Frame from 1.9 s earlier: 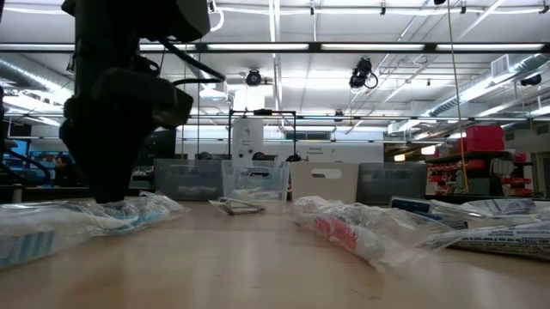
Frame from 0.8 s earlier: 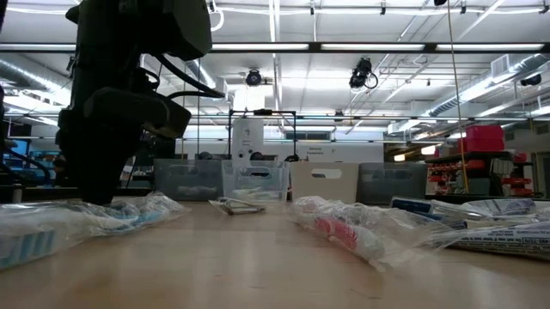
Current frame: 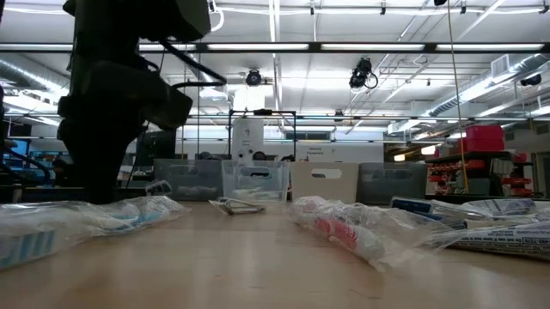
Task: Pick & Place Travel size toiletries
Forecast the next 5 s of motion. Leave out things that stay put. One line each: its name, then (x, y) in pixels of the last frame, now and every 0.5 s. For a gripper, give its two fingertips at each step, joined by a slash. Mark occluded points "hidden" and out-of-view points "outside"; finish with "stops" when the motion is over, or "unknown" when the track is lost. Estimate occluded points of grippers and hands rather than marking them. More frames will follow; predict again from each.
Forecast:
dark blue disposable razor: (110, 199) (180, 110) (259, 52) hidden hidden hidden hidden hidden hidden hidden hidden
robot's left gripper: (98, 203)/(101, 202) (181, 116)/(184, 113) (258, 57)/(261, 53) outside outside outside outside outside outside outside outside

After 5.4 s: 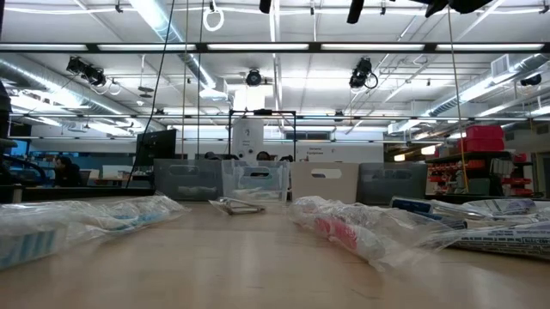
dark blue disposable razor: hidden hidden hidden (324, 63) (318, 121) hidden hidden hidden hidden hidden hidden
robot's left gripper: outside outside outside outside outside outside outside outside outside (261, 77)/(262, 76) (238, 152)/(257, 147)
robot's right gripper: outside outside outside (316, 62)/(317, 64) (311, 117)/(313, 119) (313, 129)/(319, 136) (320, 62)/(322, 70) outside outside outside outside

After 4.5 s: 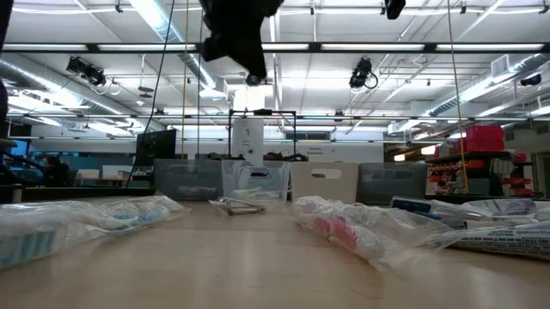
nail clipper in clear wrapper: (239, 206) (239, 206) (239, 206) (239, 206) (239, 206) (239, 206) (239, 206) (239, 206) (239, 206) (246, 185) (255, 154)
robot's left gripper: (261, 77)/(262, 76) (238, 152)/(257, 147) (237, 184)/(266, 179) (228, 195)/(257, 194) (229, 184)/(256, 182) (232, 195)/(260, 193) (229, 210)/(259, 210) (229, 211)/(248, 211) (238, 210)/(246, 211) (241, 198)/(247, 197) (266, 116)/(271, 114)

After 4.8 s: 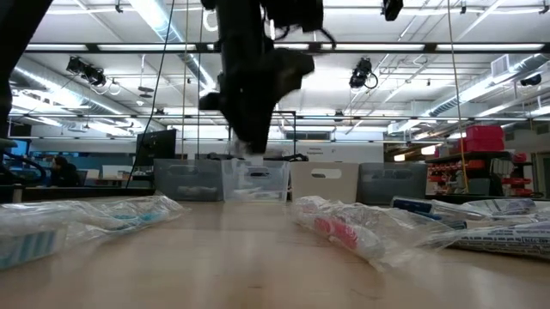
nail clipper in clear wrapper: (255, 154) hidden hidden hidden hidden hidden hidden hidden hidden hidden (345, 38)
robot's left gripper: (253, 154)/(259, 152) (284, 42)/(289, 37) outside outside outside outside outside outside outside outside outside
robot's right gripper: outside outside outside outside outside outside outside outside outside outside outside/(333, 2)

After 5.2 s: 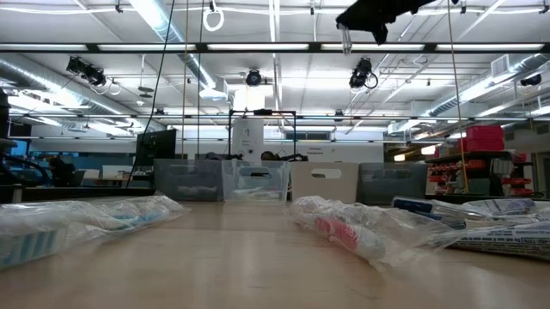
nail clipper in clear wrapper: (345, 38) (365, 93) (375, 131) hidden hidden hidden hidden hidden hidden hidden hidden
robot's right gripper: (337, 13)/(338, 17) (355, 76)/(357, 78) (365, 117)/(368, 118) (371, 149)/(374, 149) (373, 151)/(380, 152) (368, 131)/(378, 133) (357, 85)/(363, 89) (349, 29)/(353, 37) (349, 6)/(351, 16) (347, 1)/(349, 11) (347, 1)/(349, 11)

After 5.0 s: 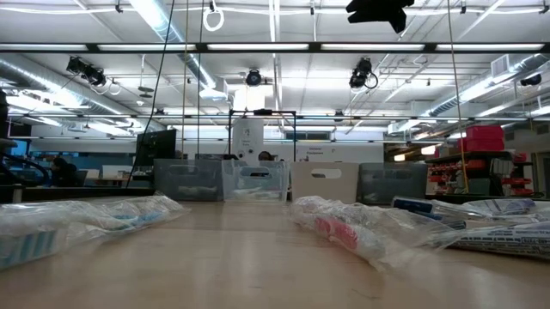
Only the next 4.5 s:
robot's left gripper: outside (242, 6)/(242, 5) (228, 38)/(228, 38) (232, 25)/(232, 25) (238, 34)/(238, 34) (226, 94)/(225, 92) (227, 108)/(205, 100) (197, 111)/(145, 100) (165, 89)/(92, 76) (112, 99)/outside

